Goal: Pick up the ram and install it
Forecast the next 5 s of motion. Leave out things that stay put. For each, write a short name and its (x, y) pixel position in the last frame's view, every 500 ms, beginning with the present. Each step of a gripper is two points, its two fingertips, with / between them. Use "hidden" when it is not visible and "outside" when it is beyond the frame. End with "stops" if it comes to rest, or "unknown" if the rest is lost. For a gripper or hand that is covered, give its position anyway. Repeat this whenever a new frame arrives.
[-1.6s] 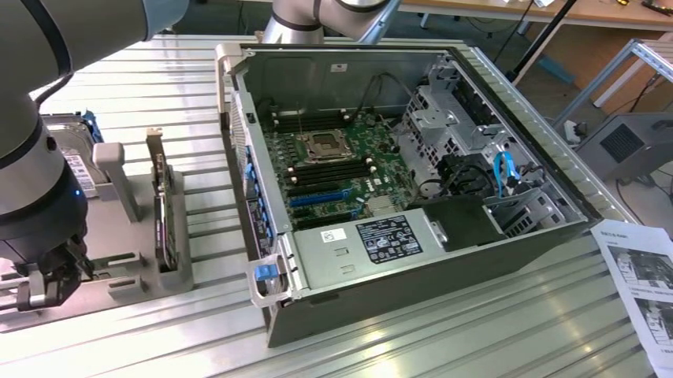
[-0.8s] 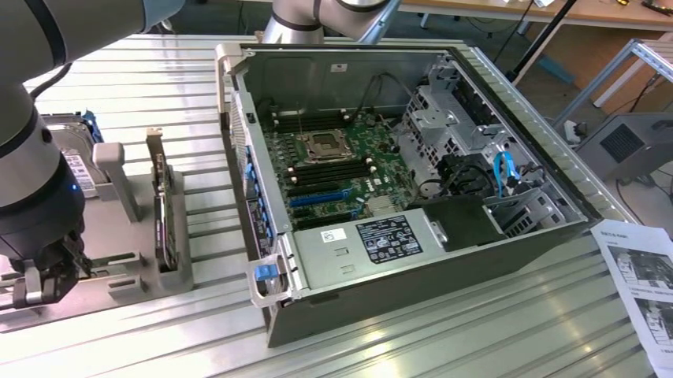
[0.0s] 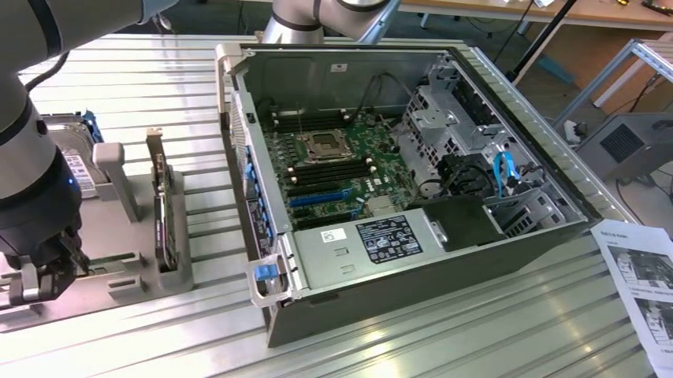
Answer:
green RAM stick: (53, 278) (49, 274) (44, 268) (39, 262) (34, 255) (28, 249) (22, 242) (16, 235) (9, 226) (4, 217) (2, 209)
gripper: (88, 281)/(87, 283) (83, 276)/(83, 278) (78, 271)/(78, 273) (71, 263)/(71, 266) (64, 256)/(64, 259) (59, 251)/(59, 253) (53, 245)/(53, 247) (47, 238)/(47, 241) (40, 230)/(40, 233) (28, 218)/(28, 220) (16, 205)/(16, 208)

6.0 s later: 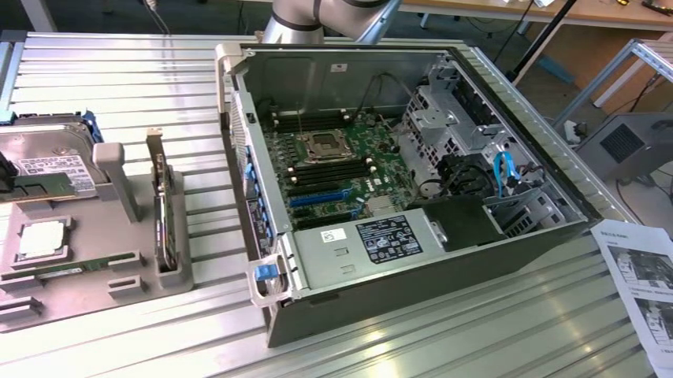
green RAM stick: (0, 193) (13, 191) (26, 188) (39, 186) (64, 183) (86, 180) (107, 177) (128, 175) (153, 172) (183, 169) (224, 165)
gripper: (9, 197)/(8, 200) (30, 194)/(29, 197) (56, 190)/(56, 193) (81, 187)/(81, 189) (103, 184)/(103, 186) (126, 181)/(126, 183) (156, 177)/(156, 179) (174, 174)/(174, 176) (192, 172)/(192, 174) (218, 168)/(218, 170) (245, 164)/(245, 167)

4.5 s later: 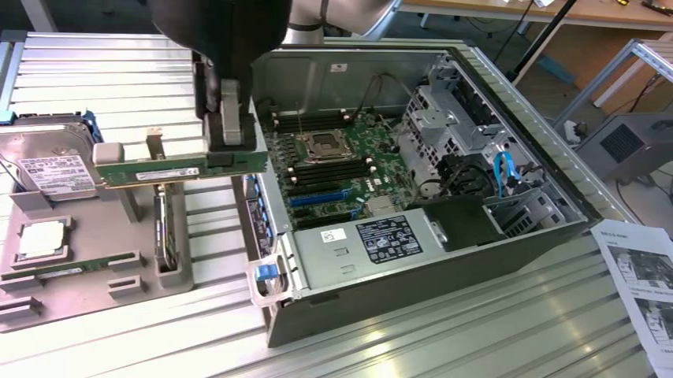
green RAM stick: (183, 169) (224, 165) (264, 160) (305, 156) (345, 151) (364, 146) (377, 141) (383, 135) (379, 127) (375, 119) (371, 114)
gripper: (218, 168)/(218, 170) (245, 164)/(245, 167) (290, 158)/(291, 160) (338, 152)/(339, 154) (377, 146)/(378, 148) (417, 141)/(418, 143) (416, 138)/(417, 140) (410, 129)/(411, 131) (404, 120)/(405, 121) (399, 112)/(400, 113) (397, 110)/(398, 111)

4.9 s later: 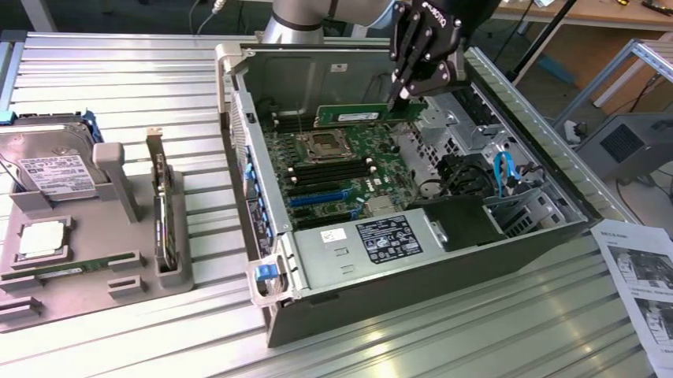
green RAM stick: (371, 113) (369, 115) (369, 116) (368, 117) (366, 114) (364, 111) (362, 108) (359, 103) (355, 96) stops
gripper: (397, 109)/(398, 111) (396, 111)/(397, 113) (395, 113)/(396, 114) (395, 113)/(396, 114) (394, 113)/(395, 114) (392, 110)/(393, 112) (389, 106)/(390, 108) (385, 100)/(386, 102) (380, 92)/(381, 94) stops

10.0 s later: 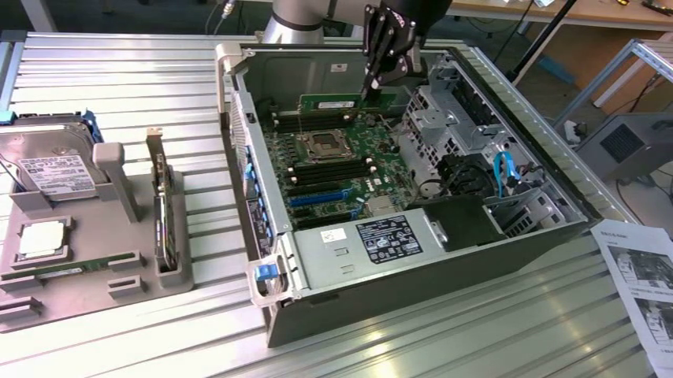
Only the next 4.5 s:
green RAM stick: (347, 103) (347, 103) (347, 102) (345, 100) (342, 100) (340, 102) (338, 111) (336, 116) (335, 121) (335, 125)
gripper: (371, 100)/(372, 101) (371, 100)/(372, 101) (370, 99)/(371, 101) (368, 97)/(369, 98) (366, 94)/(367, 96) (364, 100)/(365, 101) (362, 108)/(362, 109) (360, 113)/(361, 114) (359, 118)/(359, 119) (357, 123)/(358, 124)

